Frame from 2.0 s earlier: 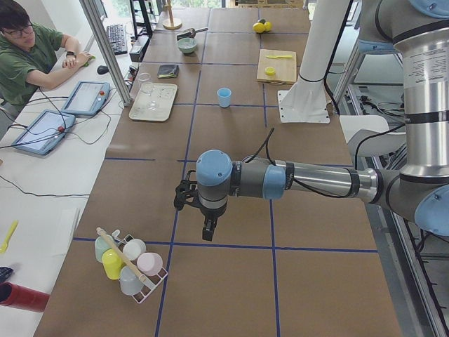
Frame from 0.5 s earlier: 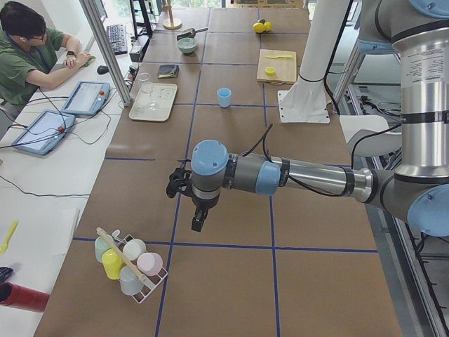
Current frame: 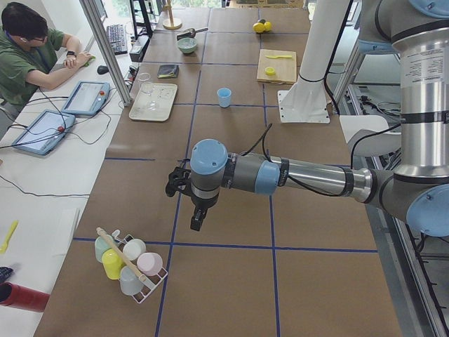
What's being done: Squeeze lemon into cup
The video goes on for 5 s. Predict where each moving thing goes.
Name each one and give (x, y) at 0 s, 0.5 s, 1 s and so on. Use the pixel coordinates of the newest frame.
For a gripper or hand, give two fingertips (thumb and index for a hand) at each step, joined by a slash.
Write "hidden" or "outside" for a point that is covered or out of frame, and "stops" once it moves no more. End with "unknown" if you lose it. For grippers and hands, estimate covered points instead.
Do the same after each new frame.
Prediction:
hand on the left: (86, 53)/(92, 55) (81, 49)/(87, 52) (77, 45)/(82, 49) (74, 47)/(78, 50) (63, 45)/(67, 47) (24, 30)/(23, 23) (20, 29)/(18, 21) (15, 29)/(13, 19) stops
hand on the right: (64, 65)/(67, 68) (69, 57)/(73, 60) (73, 51)/(77, 54) (68, 60)/(71, 63) (64, 68)/(66, 70) stops
robot's left gripper: (198, 226)/(207, 202) (199, 228)/(208, 204) (199, 227)/(208, 203) (197, 224)/(208, 201) (196, 220)/(207, 198) stops
robot's right gripper: (227, 6)/(224, 2) (226, 17)/(222, 11) (232, 33)/(229, 27) (245, 52)/(244, 45) (260, 65)/(259, 58) (267, 71)/(265, 63) (269, 73)/(267, 65) stops

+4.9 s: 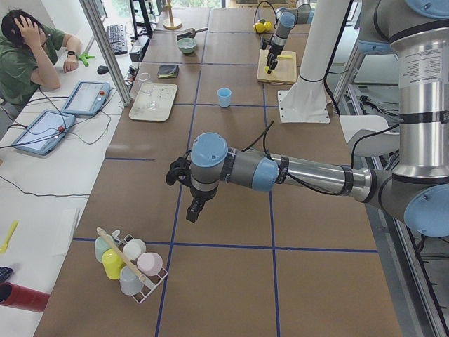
yellow lemon slice: (270, 69) (268, 64) (256, 64) (243, 65) (231, 73) (224, 82) hidden hidden hidden hidden hidden
yellow lemon slice: (270, 71) (268, 66) (266, 75) (264, 86) stops
robot's left gripper: (194, 218)/(207, 196) (195, 218)/(207, 197) (195, 219)/(207, 197) (195, 219)/(208, 197) (195, 219)/(208, 197) (196, 220)/(208, 198) (195, 220)/(208, 198) (195, 220)/(207, 198) (191, 216)/(205, 195) (181, 205)/(197, 186) (165, 191)/(186, 177)
robot's right gripper: (268, 74)/(267, 69) (267, 68)/(265, 63) (260, 69)/(259, 65) (243, 70)/(243, 66) (228, 79)/(229, 74) (222, 88)/(223, 83) (222, 91)/(222, 86) (222, 92)/(223, 81) (220, 84)/(221, 74) (209, 59)/(208, 50) (206, 35)/(203, 27)

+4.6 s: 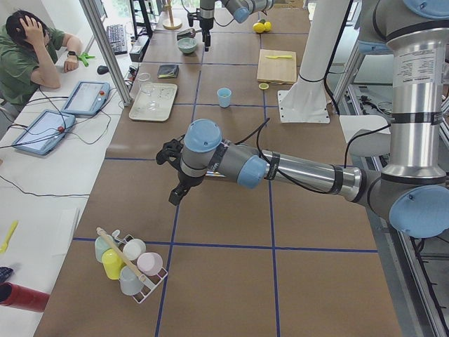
steel muddler with black tip: (221, 175) (221, 175) (221, 175) (221, 175) (221, 175) (221, 175) (221, 175) (221, 175) (221, 175) (221, 169) (212, 147)
robot's left gripper: (177, 202)/(193, 183) (162, 187)/(183, 174) (161, 171)/(180, 158) (173, 160)/(190, 147) (191, 166)/(202, 151) (200, 175)/(207, 160) (205, 178)/(209, 167) (208, 178)/(211, 168) (209, 177)/(210, 172) (208, 172)/(210, 167) (201, 146)/(204, 142)
robot's right gripper: (207, 52)/(204, 44) (207, 28)/(204, 20) (218, 5)/outside outside stops

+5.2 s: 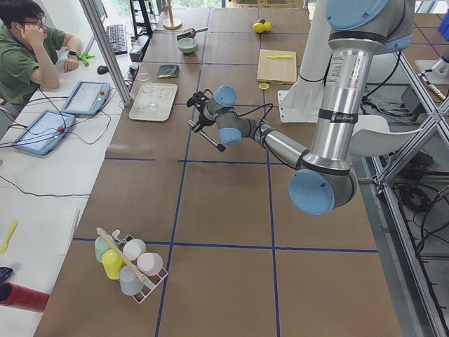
steel muddler with black tip: (207, 136) (200, 103) (203, 81) (212, 75) (221, 72) (223, 72) (222, 72) (221, 71) (221, 70) (217, 71) (211, 72)
hand on the left: (18, 27)/(28, 26) (11, 29)/(25, 31) (15, 32)/(26, 34) stops
robot's left gripper: (195, 132)/(199, 129) (191, 96)/(196, 94) (196, 67)/(201, 65) (213, 59)/(218, 59) (221, 62)/(226, 61) (219, 60)/(224, 59) (217, 70)/(222, 68) (219, 75)/(223, 74) (217, 62)/(221, 61) (211, 54)/(216, 53) (203, 59)/(207, 58)

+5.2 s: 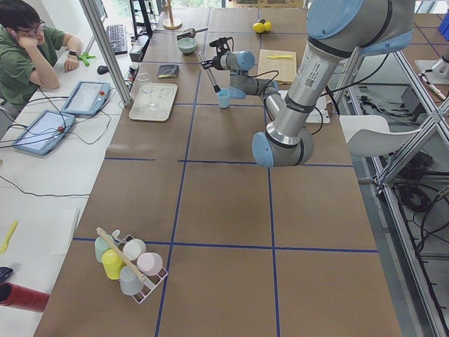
steel muddler with black tip: (209, 72) (205, 91) (202, 113) (201, 136) (206, 150) (210, 164) (214, 175) (214, 176) (215, 177) hidden hidden
robot's left gripper: (202, 65)/(206, 63) (194, 88)/(198, 87) (189, 111)/(193, 109) (190, 144)/(193, 141) (198, 167)/(199, 163) (201, 178)/(201, 173) (202, 179)/(203, 174) (200, 177)/(205, 164) (180, 182)/(191, 168) (170, 215)/(183, 196) (196, 238)/(204, 214)

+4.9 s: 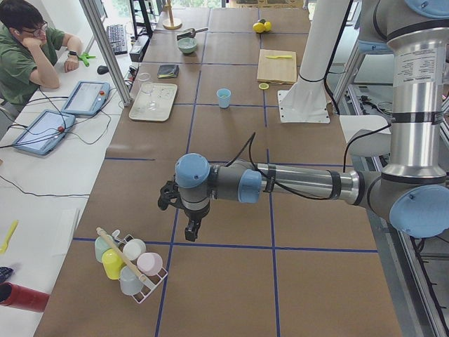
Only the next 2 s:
robot's left gripper: (194, 236)/(203, 212) (200, 245)/(207, 219) stops

